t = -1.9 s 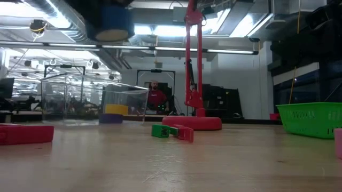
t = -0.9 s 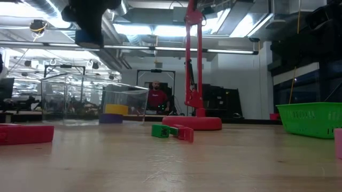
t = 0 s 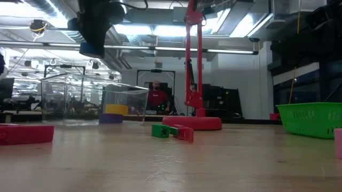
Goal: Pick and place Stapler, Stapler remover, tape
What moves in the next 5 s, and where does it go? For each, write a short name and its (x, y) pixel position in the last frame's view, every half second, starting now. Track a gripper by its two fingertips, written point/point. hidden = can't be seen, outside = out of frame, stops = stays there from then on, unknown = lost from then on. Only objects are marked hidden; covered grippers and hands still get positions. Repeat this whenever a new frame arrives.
blue tape roll: (92, 51) (91, 58) (89, 65) (88, 71) (87, 83) (87, 93) (86, 97) (86, 104) (87, 115) (88, 119) (88, 119)
robot's left gripper: (98, 56)/(100, 56) (99, 60)/(101, 60) (94, 66)/(96, 66) (94, 78)/(96, 77) (90, 93)/(92, 93) (90, 97)/(89, 97) (89, 98)/(88, 97) (86, 104)/(85, 104) (90, 104)/(89, 103) (95, 100)/(95, 98) (100, 81)/(102, 78)

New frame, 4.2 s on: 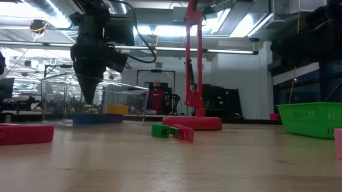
robot's left gripper: (90, 104)/(89, 103) (98, 93)/(99, 92) (103, 69)/(105, 67) (119, 26)/(119, 22) outside outside outside outside outside outside outside
robot's right gripper: (284, 37)/(271, 45) (284, 37)/(271, 45) (284, 37)/(271, 45) (284, 37)/(271, 45) (284, 37)/(271, 45) (276, 41)/(267, 47) (278, 26)/(268, 40) (286, 12)/(270, 26) outside/(265, 10) (325, 6)/(292, 27) (314, 47)/(286, 59)

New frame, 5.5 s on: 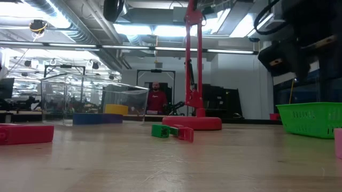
pink tape roll: (341, 143) (341, 143) (341, 143) (338, 143) (302, 71) hidden hidden hidden hidden hidden hidden
robot's left gripper: outside outside outside outside (149, 16)/(152, 10) (151, 8)/(151, 3) outside outside outside outside outside
robot's right gripper: outside/(303, 76) outside outside outside (322, 60)/(311, 64) outside outside outside outside outside outside

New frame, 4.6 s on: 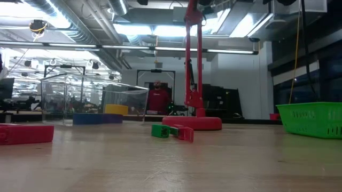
pink tape roll: hidden hidden (127, 1) (126, 1) (125, 2) (116, 15) (84, 57) (81, 75) (87, 94) (89, 101) (89, 105)
robot's left gripper: outside outside outside (127, 2)/(128, 0) (126, 3)/(127, 1) (114, 25)/(115, 24) (83, 64)/(84, 63) (85, 79)/(84, 79) (90, 100)/(89, 100) (94, 103)/(93, 103) (90, 103)/(89, 103)
robot's right gripper: outside outside outside outside outside/(258, 18) (278, 28)/(268, 41) (283, 26)/(271, 42) stops

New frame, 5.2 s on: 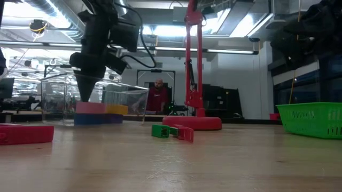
large red stapler: (22, 134) (22, 134) (22, 134) (22, 134) (22, 134) (22, 134) (23, 134) (28, 134) (37, 133) stops
robot's left gripper: (86, 102)/(84, 102) (89, 89)/(89, 89) (116, 51)/(117, 48) (118, 28)/(115, 25) (98, 40)/(93, 35) (11, 60)/outside outside outside (11, 128)/(10, 128) (21, 122)/(13, 122) (41, 121)/(22, 123)

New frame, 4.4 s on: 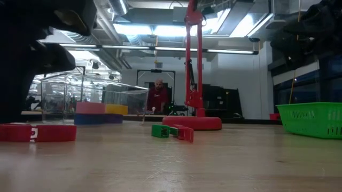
large red stapler: (37, 133) (36, 133) (35, 133) (35, 133) (26, 133) (18, 132) (10, 132) stops
robot's left gripper: (12, 122)/(7, 122) (34, 122)/(15, 124) (52, 129)/(40, 132) (38, 140)/(34, 141) (76, 52)/(75, 48) outside outside outside outside (23, 37)/(15, 24) (103, 47)/(107, 38)

